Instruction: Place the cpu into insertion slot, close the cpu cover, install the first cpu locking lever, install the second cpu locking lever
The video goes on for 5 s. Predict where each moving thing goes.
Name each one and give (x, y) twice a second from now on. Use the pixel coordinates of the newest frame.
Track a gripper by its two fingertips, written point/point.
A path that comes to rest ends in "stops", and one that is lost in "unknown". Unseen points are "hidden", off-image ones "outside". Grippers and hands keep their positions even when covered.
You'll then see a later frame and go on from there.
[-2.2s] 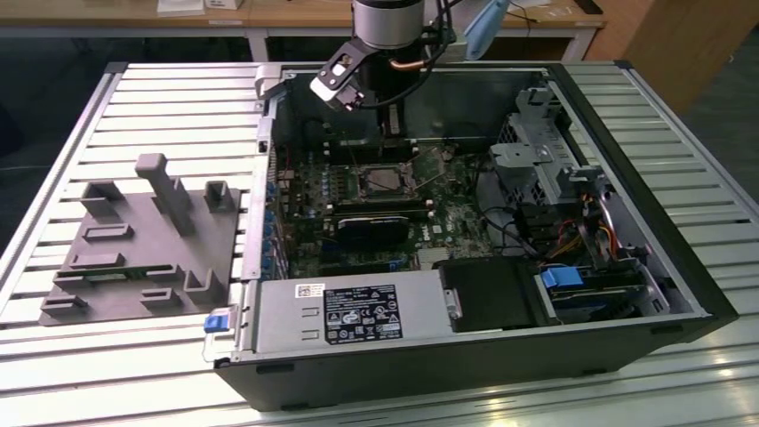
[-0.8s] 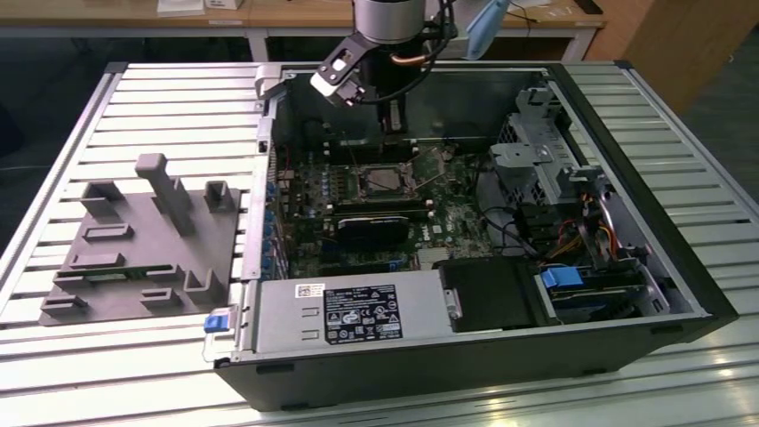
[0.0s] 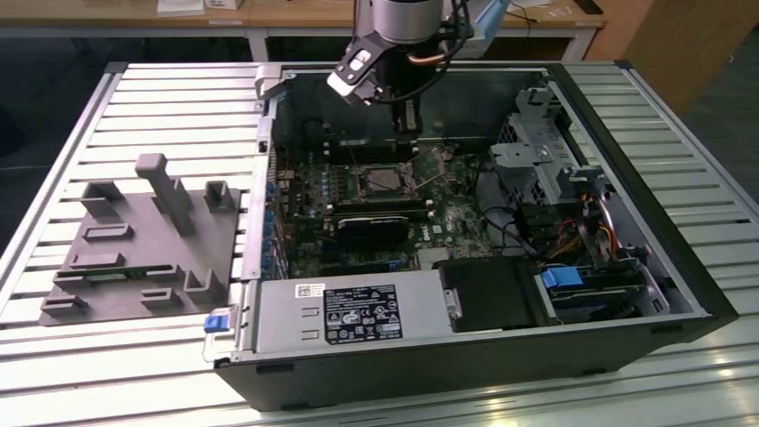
gripper: (404, 158)/(404, 158) (415, 157)/(415, 157) (427, 157)/(427, 156) (438, 156)/(438, 156) (448, 155)/(448, 155) (455, 155)/(455, 155) (457, 158)/(456, 158) (455, 162)/(455, 162) (454, 166)/(454, 166) stops

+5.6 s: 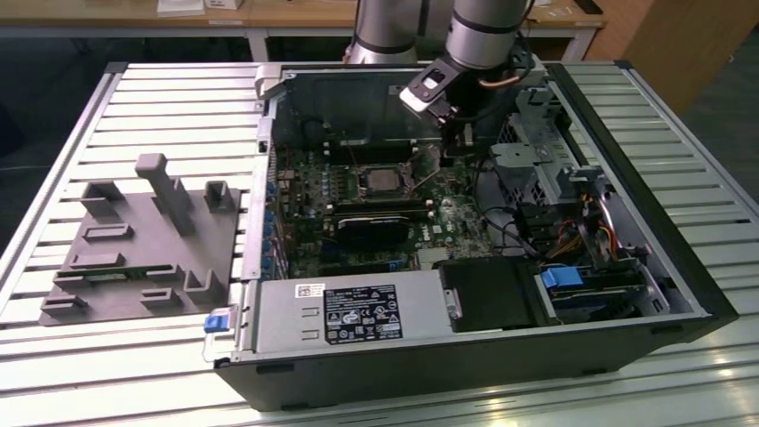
metal CPU socket cover: (425, 167) (422, 167) (420, 166) (418, 166) (415, 165) (411, 165) (407, 165) (403, 166) (400, 167) (389, 175) (383, 179)
gripper: (443, 170)/(443, 169) (436, 170)/(435, 170) (434, 170)/(434, 170) (433, 170)/(433, 170) (430, 170)/(430, 170) (425, 170)/(425, 170) (421, 171)/(421, 170) (416, 171)/(416, 171) (413, 171)/(413, 171) stops

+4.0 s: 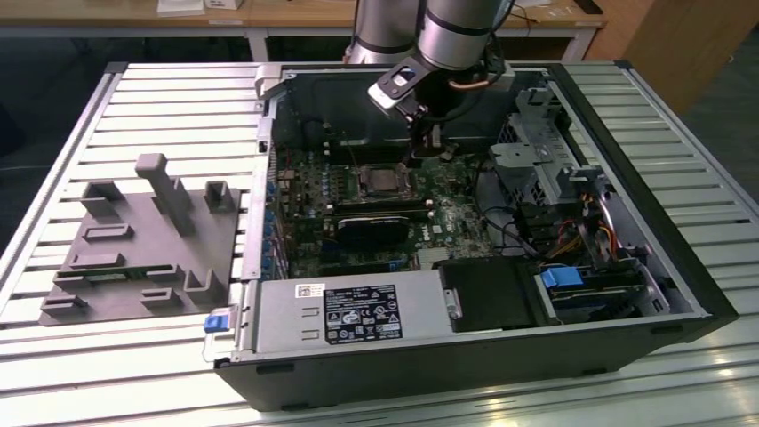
metal CPU socket cover: (400, 167) (389, 175) (383, 179) stops
gripper: (413, 171)/(413, 171) (412, 171)/(412, 171) (410, 171)/(410, 171) (408, 171)/(407, 171) (405, 170)/(405, 170) (404, 170)/(404, 170) (401, 170)/(401, 169) (398, 171)/(398, 171) (389, 176)/(389, 176) stops

